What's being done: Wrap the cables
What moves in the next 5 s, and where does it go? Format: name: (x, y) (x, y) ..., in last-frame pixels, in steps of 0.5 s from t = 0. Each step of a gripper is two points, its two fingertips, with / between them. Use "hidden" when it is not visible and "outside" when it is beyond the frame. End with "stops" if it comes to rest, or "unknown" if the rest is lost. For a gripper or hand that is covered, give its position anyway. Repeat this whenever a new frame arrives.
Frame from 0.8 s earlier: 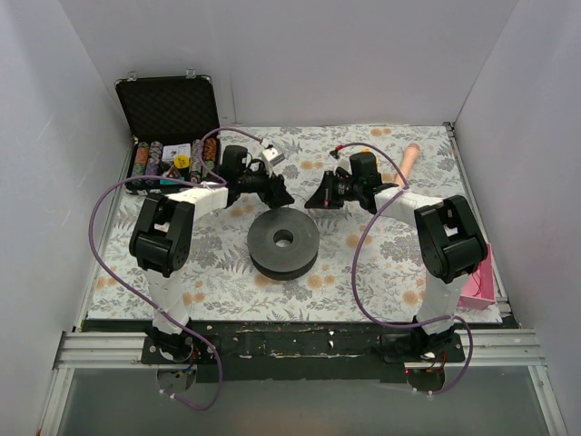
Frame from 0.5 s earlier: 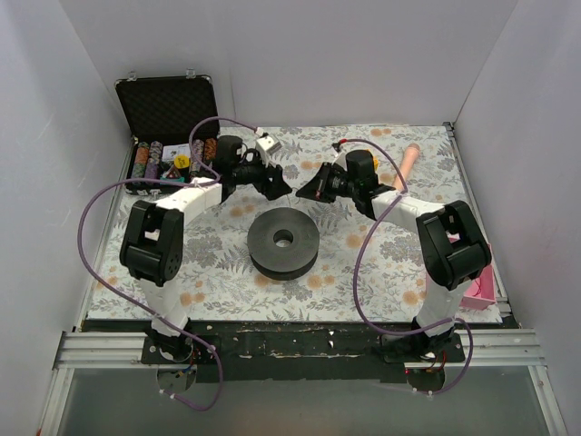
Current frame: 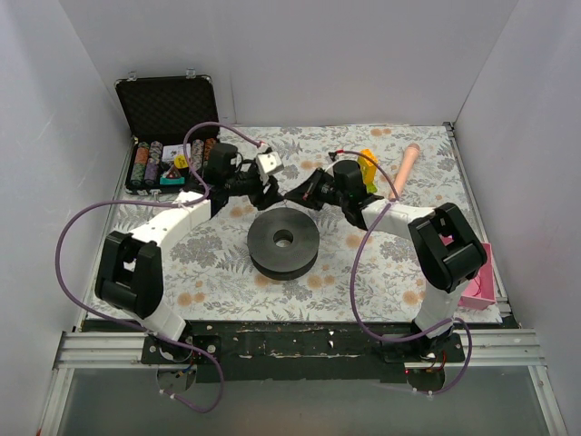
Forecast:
dark grey spool: (283, 243) (283, 243) (283, 243) (283, 243) (283, 243) (284, 242) (285, 242) (286, 241) (292, 235) (304, 219) (307, 214)
thin red wire: (285, 202) (282, 202) (279, 202) (258, 208) (248, 241) (292, 235) (328, 231) (330, 236) (331, 235) (338, 232) (341, 231)
robot's left gripper: (278, 183)/(285, 199) (281, 197)/(284, 205) (280, 201)/(281, 202) (249, 204)/(250, 205) (240, 250)/(240, 251) (250, 273)/(251, 276) (247, 264)/(251, 275) (244, 251)/(251, 265) (252, 245)/(259, 255) (269, 228)/(277, 236) (259, 226)/(269, 235)
robot's right gripper: (286, 195)/(286, 195) (282, 194)/(282, 194) (280, 193)/(281, 195) (280, 200)/(287, 204) (290, 207)/(299, 208) (296, 212)/(306, 213) (303, 217)/(315, 217) (330, 226)/(342, 225) (338, 246)/(339, 245) (339, 234)/(339, 234) (356, 220)/(357, 220)

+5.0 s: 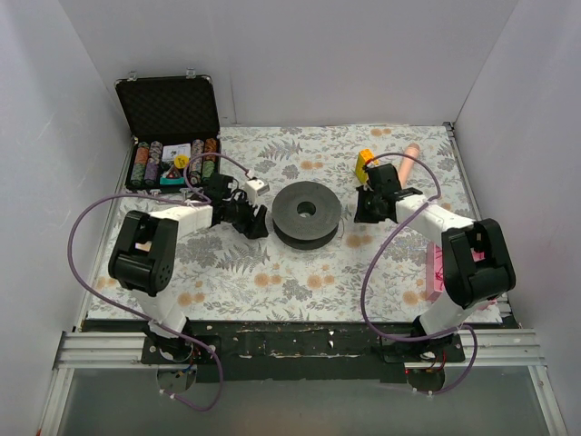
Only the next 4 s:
dark grey spool: (307, 214) (306, 214) (306, 214) (308, 214) (314, 231) (312, 236) stops
thin red wire: (341, 231) (342, 231) (342, 231) (344, 231) (354, 236) stops
robot's left gripper: (259, 226)/(268, 235) (242, 215)/(254, 223) (219, 209)/(238, 216) (222, 212)/(240, 219) (221, 211)/(239, 218) (221, 210)/(239, 219) (221, 212)/(239, 220) (221, 213)/(239, 221) (214, 219)/(236, 225)
robot's right gripper: (356, 220)/(357, 220) (327, 215)/(341, 212) (274, 219)/(297, 206) (281, 224)/(299, 213) (303, 257)/(310, 237) (318, 268)/(311, 247) (320, 264)/(313, 237) (320, 248)/(323, 216) (376, 224)/(404, 221)

